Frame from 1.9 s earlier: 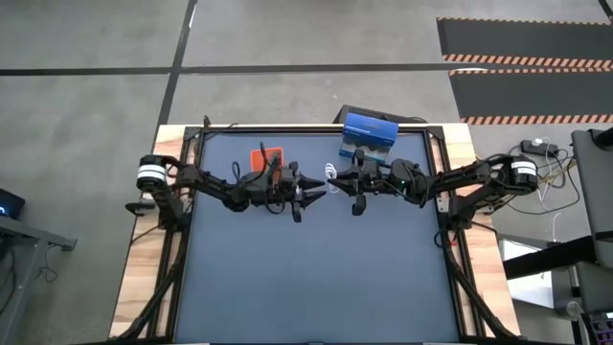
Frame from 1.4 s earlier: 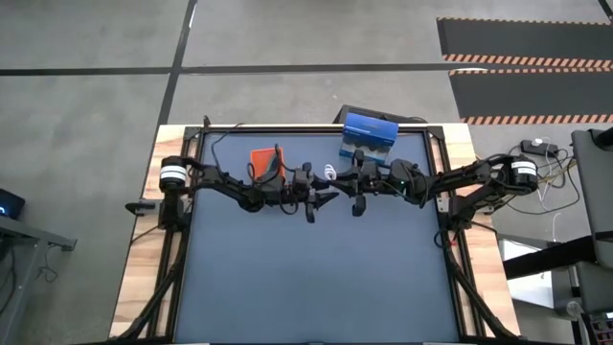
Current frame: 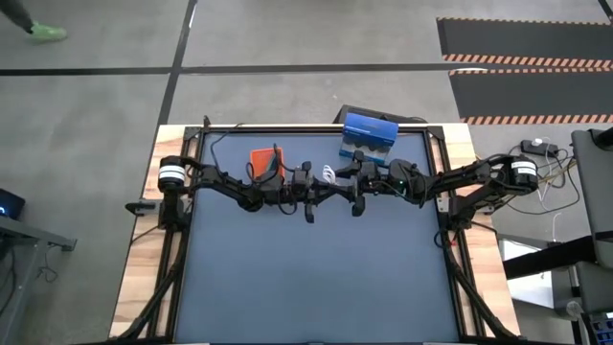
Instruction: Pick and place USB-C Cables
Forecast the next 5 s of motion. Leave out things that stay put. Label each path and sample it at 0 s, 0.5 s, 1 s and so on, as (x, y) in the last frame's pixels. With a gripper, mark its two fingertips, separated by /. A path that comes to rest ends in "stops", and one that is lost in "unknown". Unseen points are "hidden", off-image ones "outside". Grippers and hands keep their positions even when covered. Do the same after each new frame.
coiled white USB-C cable: (329, 180) (318, 176) (306, 171) (293, 167) hidden hidden hidden hidden hidden hidden hidden
left gripper: (337, 187)/(337, 190) (323, 184)/(323, 187) (308, 180)/(308, 184) (292, 174)/(291, 177) (279, 169)/(278, 171) (270, 167)/(268, 169) stops
right gripper: (332, 172)/(330, 186) (342, 169)/(340, 184) (352, 166)/(350, 181) (358, 163)/(357, 178) stops

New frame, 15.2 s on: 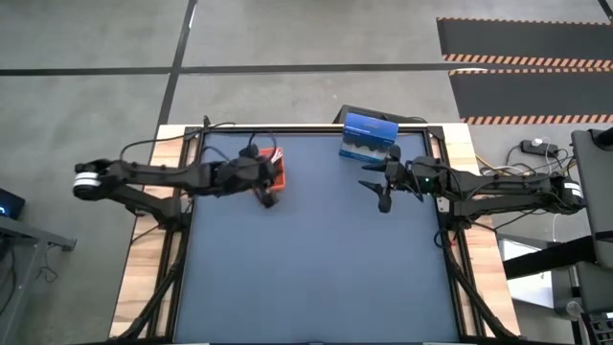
left gripper: (278, 169)/(278, 172) (262, 170)/(262, 172) (245, 171)/(245, 172) (235, 169)/(235, 172) (234, 173)/(234, 176) (236, 177)/(236, 179) stops
right gripper: (361, 167)/(358, 181) (364, 175)/(363, 185) (372, 178)/(372, 181) (378, 177)/(378, 179) (385, 174)/(385, 176) (394, 171)/(394, 174) (394, 174)/(394, 176) (391, 177)/(391, 179) stops

